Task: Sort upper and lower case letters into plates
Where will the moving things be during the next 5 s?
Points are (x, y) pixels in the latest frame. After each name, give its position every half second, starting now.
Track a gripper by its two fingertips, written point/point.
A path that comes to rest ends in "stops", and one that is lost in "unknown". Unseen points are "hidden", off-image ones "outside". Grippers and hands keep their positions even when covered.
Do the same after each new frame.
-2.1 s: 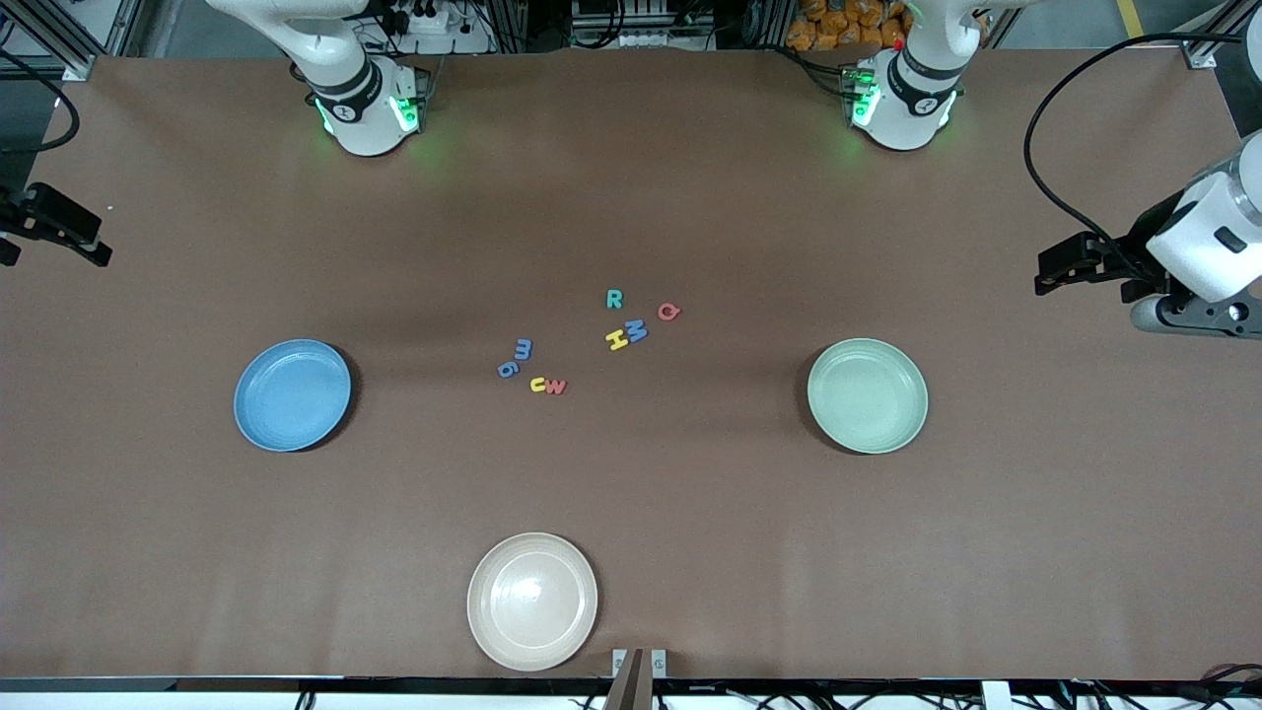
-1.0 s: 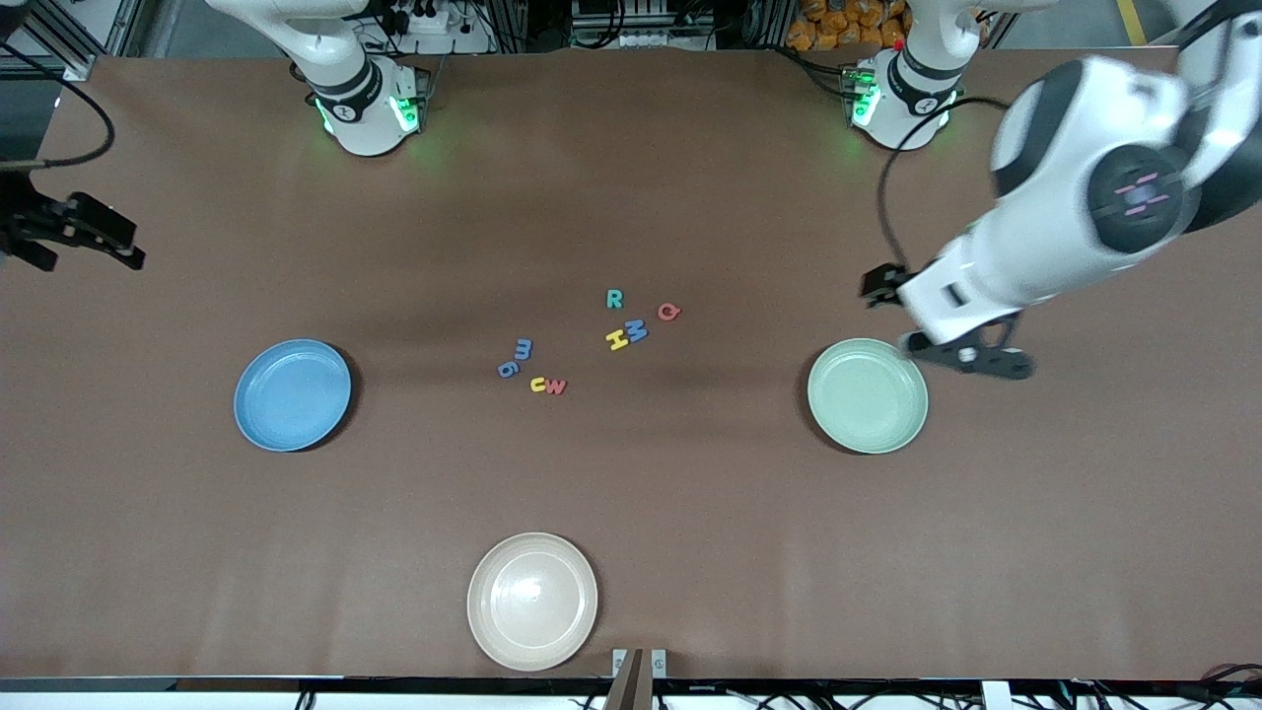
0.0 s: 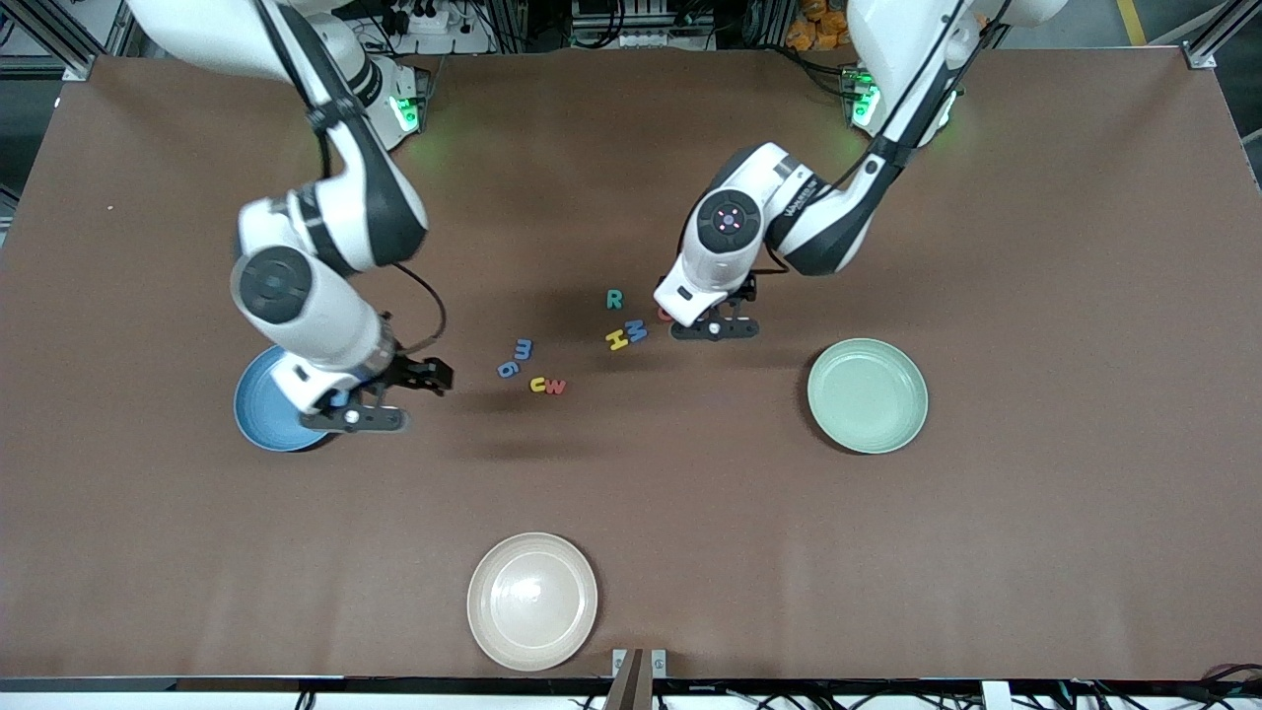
robot's left gripper: (677, 305)/(729, 303) (660, 307)/(708, 297) (653, 311)/(699, 297) (650, 323)/(695, 307) (649, 325)/(692, 306) (649, 325)/(689, 306) (653, 325)/(682, 310) (656, 324)/(678, 313) (657, 323)/(678, 313) (659, 328)/(677, 318) (668, 331)/(687, 322)
robot's right gripper: (373, 387)/(434, 388) (454, 392)/(507, 388) (475, 379)/(525, 372) (474, 375)/(523, 368) (474, 374)/(522, 367) (486, 375)/(515, 371) (491, 375)/(510, 373) (438, 402)/(458, 401) (332, 425)/(353, 427) (270, 426)/(299, 428) (261, 423)/(318, 426)

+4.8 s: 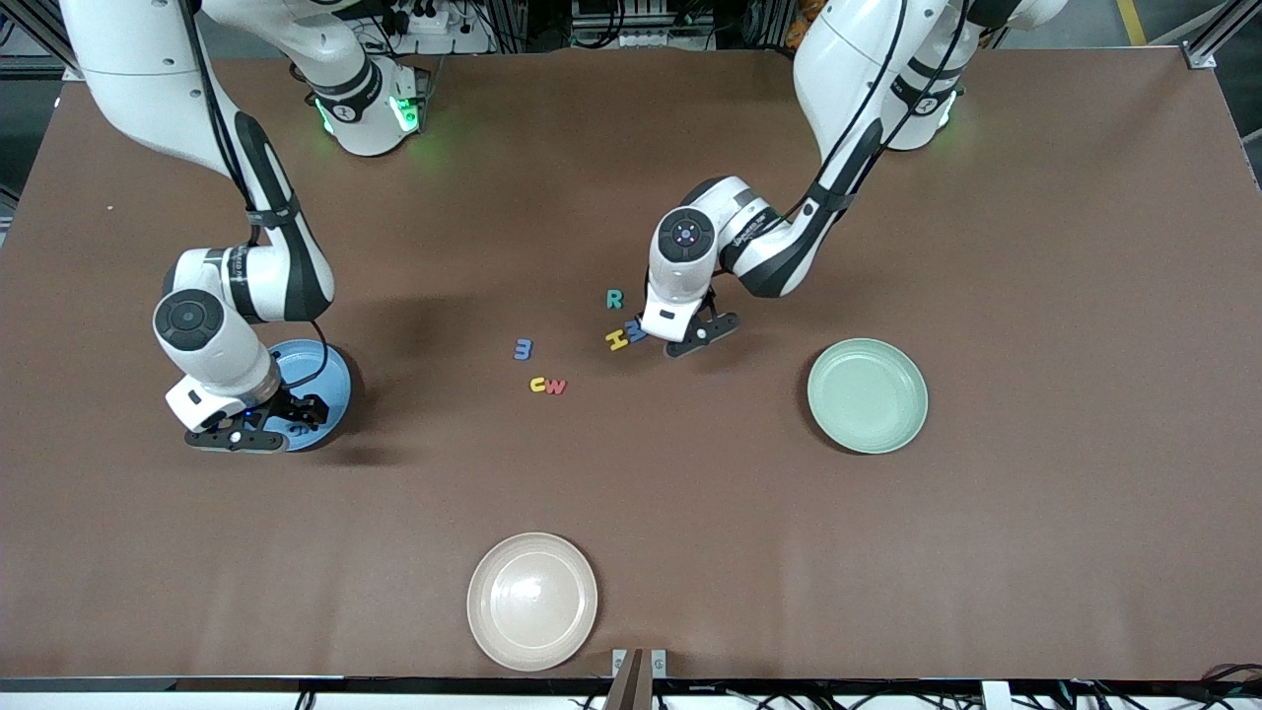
robot's left gripper: (662, 329)/(681, 320) (689, 333)/(709, 325) (735, 344)/(758, 341) (796, 370)/(819, 377) (831, 388)/(859, 408) (776, 372)/(829, 387) (708, 353)/(757, 337) (637, 350)/(676, 322) (618, 337)/(657, 310) stops
robot's right gripper: (259, 424)/(311, 427) (294, 423)/(350, 423) (403, 405)/(457, 401) (455, 400)/(504, 378) (503, 398)/(533, 356) (520, 415)/(530, 368) (526, 409)/(533, 361) (537, 414)/(542, 367) (536, 416)/(540, 368) (537, 411)/(539, 380) (536, 404)/(538, 391)

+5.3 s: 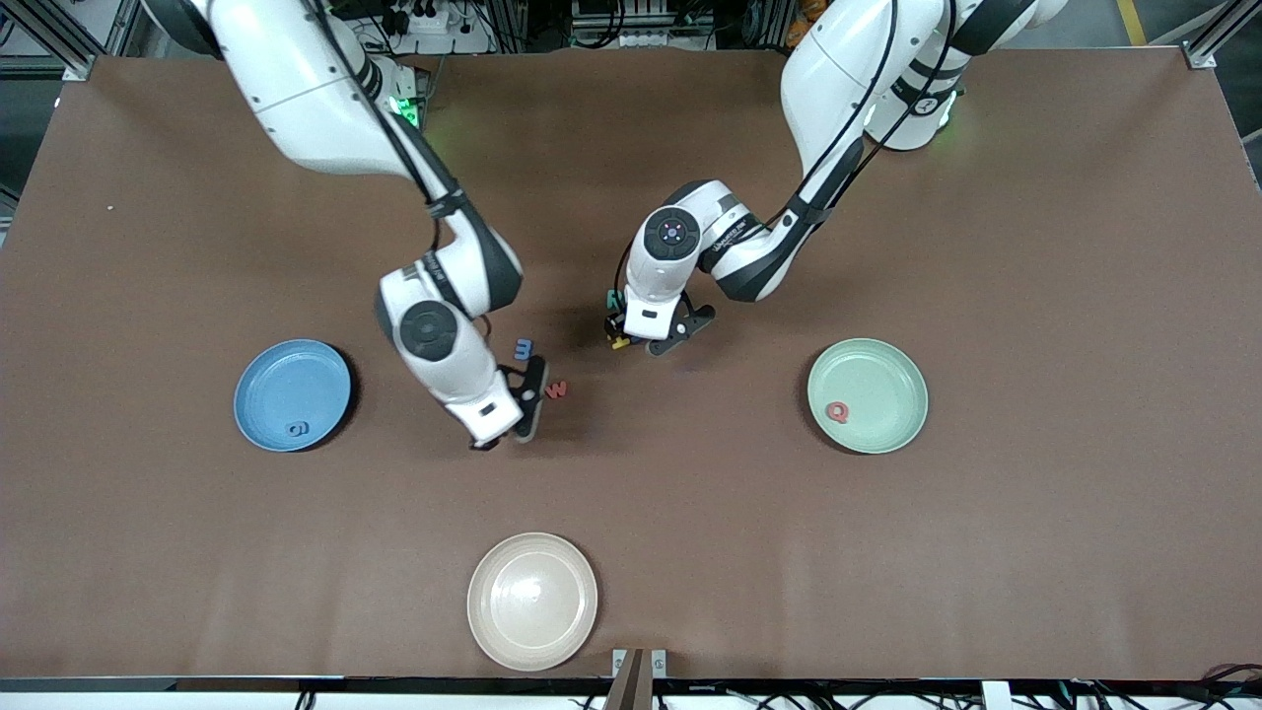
robot's left gripper: (622, 333)/(652, 313) (627, 339)/(655, 318) (632, 347)/(660, 324) (647, 372)/(677, 350) (614, 332)/(657, 323) (620, 326)/(659, 323) (616, 320)/(654, 316) (619, 321)/(653, 317) (620, 331)/(653, 327) stops
robot's right gripper: (500, 434)/(504, 420) (382, 482)/(391, 468) (278, 455)/(293, 446) (263, 401)/(278, 396) (271, 405)/(314, 390) (332, 415)/(384, 401) (342, 417)/(394, 406) (347, 402)/(398, 393) (347, 395)/(398, 387) (371, 388)/(423, 384) (408, 376)/(459, 374)

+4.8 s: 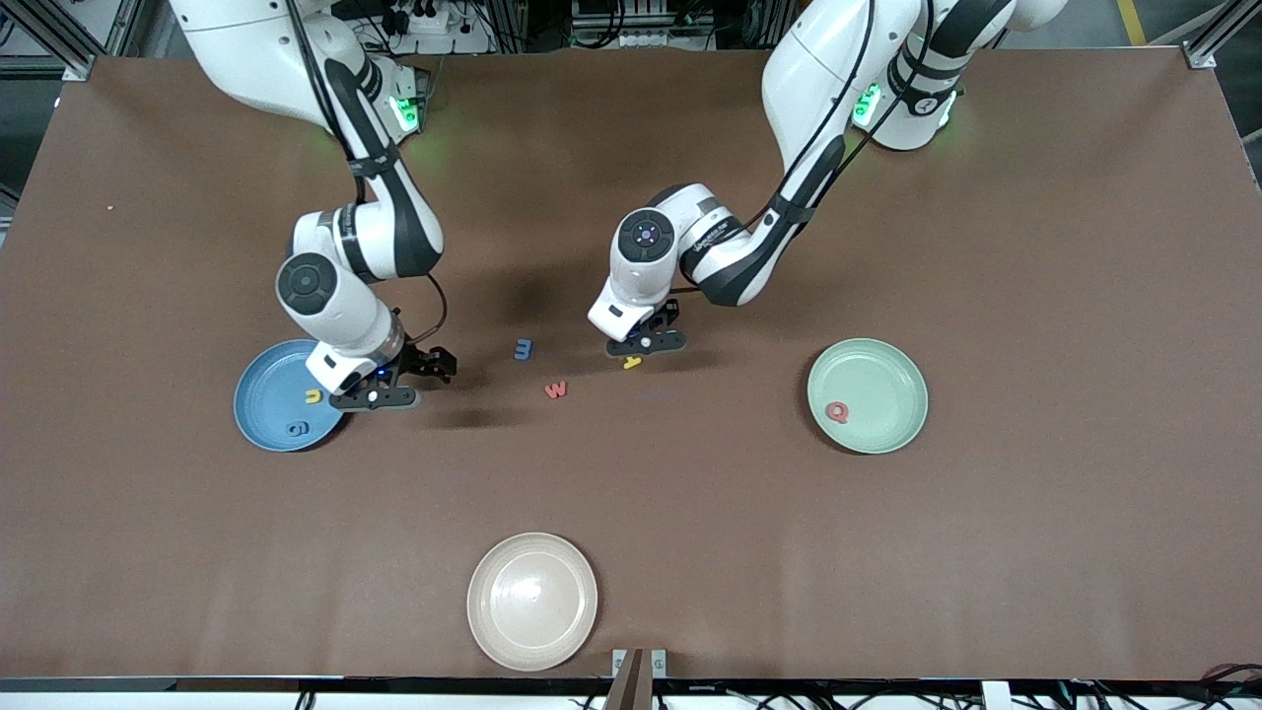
blue letter m: (523, 349) (523, 349) (523, 349) (523, 349) hidden hidden hidden hidden hidden (371, 402) (292, 404)
robot's left gripper: (623, 333)/(645, 330) (624, 333)/(642, 331) (632, 336)/(650, 333) (668, 344)/(687, 342) (753, 355)/(772, 357) (816, 367)/(836, 373) (833, 360)/(871, 374) (761, 350)/(815, 353) (662, 334)/(710, 310) (605, 341)/(643, 311) (615, 361)/(654, 332)
robot's right gripper: (394, 381)/(446, 378) (416, 371)/(466, 371) (428, 365)/(478, 367) (467, 347)/(516, 352) (504, 341)/(551, 346) (505, 344)/(553, 350) (507, 345)/(551, 351) (525, 350)/(539, 352) (504, 359)/(519, 361) (401, 394)/(416, 394) (279, 399)/(295, 396)

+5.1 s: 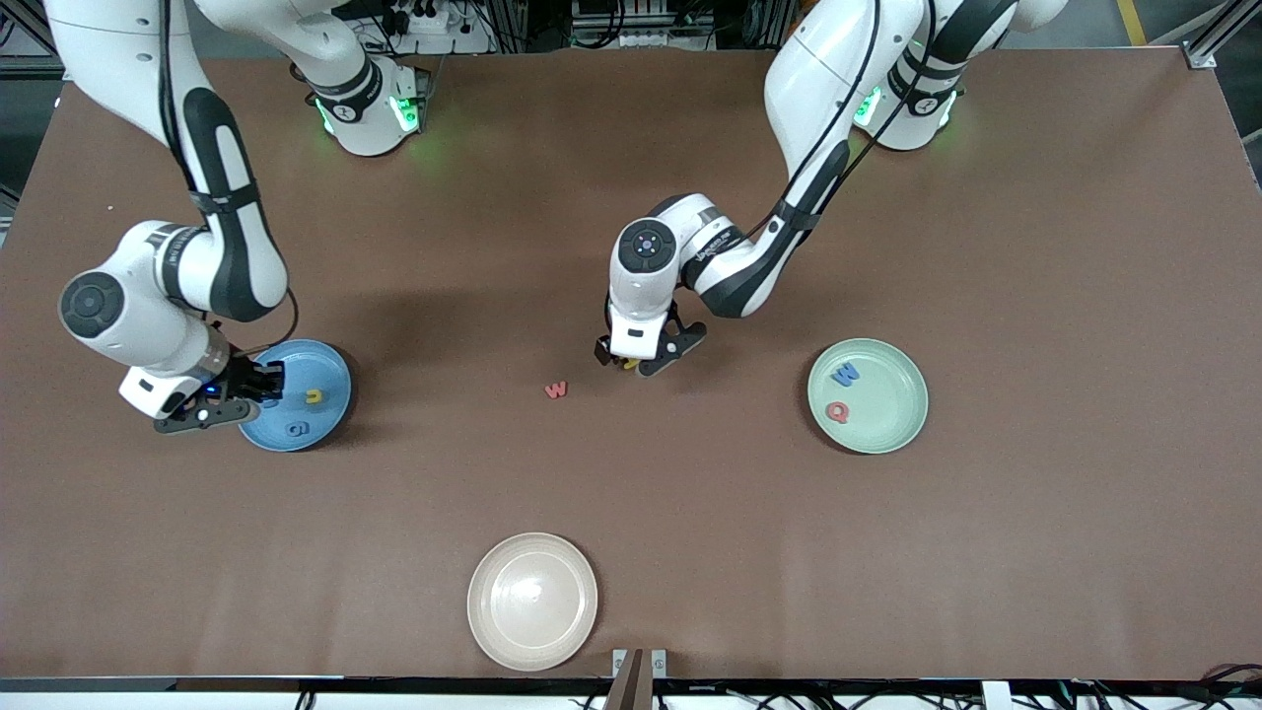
robot's left gripper: (614, 360)/(653, 332) (612, 366)/(653, 343) (617, 367)/(642, 353) (622, 370)/(640, 359) (634, 386)/(650, 376) (649, 384)/(666, 375) (702, 389)/(720, 383) (811, 369)/(831, 368) (864, 360)/(893, 366) (781, 352)/(835, 350) (690, 332)/(736, 314)
robot's right gripper: (262, 397)/(278, 394) (235, 395)/(278, 385) (266, 398)/(320, 387) (306, 399)/(361, 389) (353, 402)/(407, 389) (416, 411)/(468, 400) (506, 395)/(558, 387) (530, 392)/(580, 382) (534, 389)/(582, 378) (543, 392)/(571, 385) (542, 396)/(563, 392)

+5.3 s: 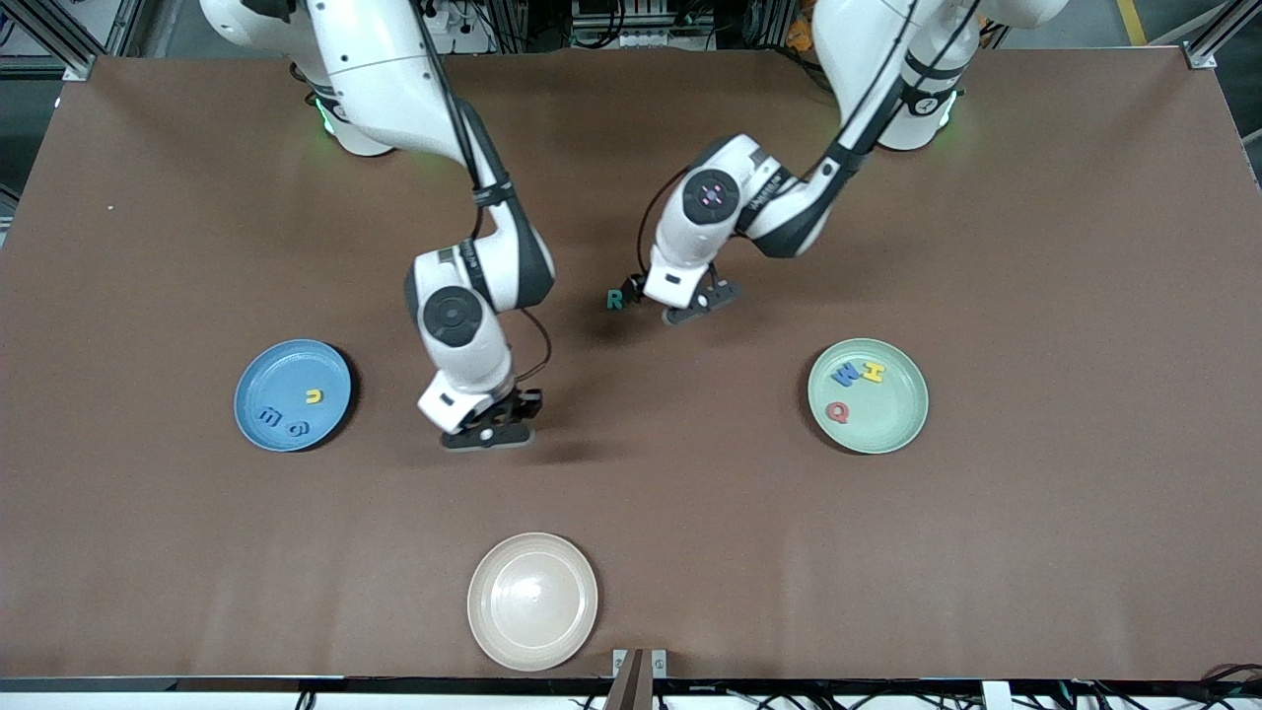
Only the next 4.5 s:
red letter w: hidden (373, 452) hidden hidden hidden (298, 381) stops
robot's left gripper: (636, 299)/(679, 279) (598, 277)/(644, 269) (586, 293)/(635, 293) (589, 293)/(636, 292) (594, 298)/(627, 297) (603, 298)/(618, 297) (607, 304)/(622, 303) (646, 320)/(661, 318) (739, 327)/(755, 327) (844, 345)/(860, 348)
robot's right gripper: (494, 425)/(517, 423) (373, 445)/(396, 446) (309, 409)/(331, 411) (265, 385)/(288, 387) (243, 383)/(295, 386) (250, 378)/(301, 379) (203, 354)/(259, 353) (178, 334)/(240, 331) (111, 313)/(182, 309) (58, 279)/(139, 274)

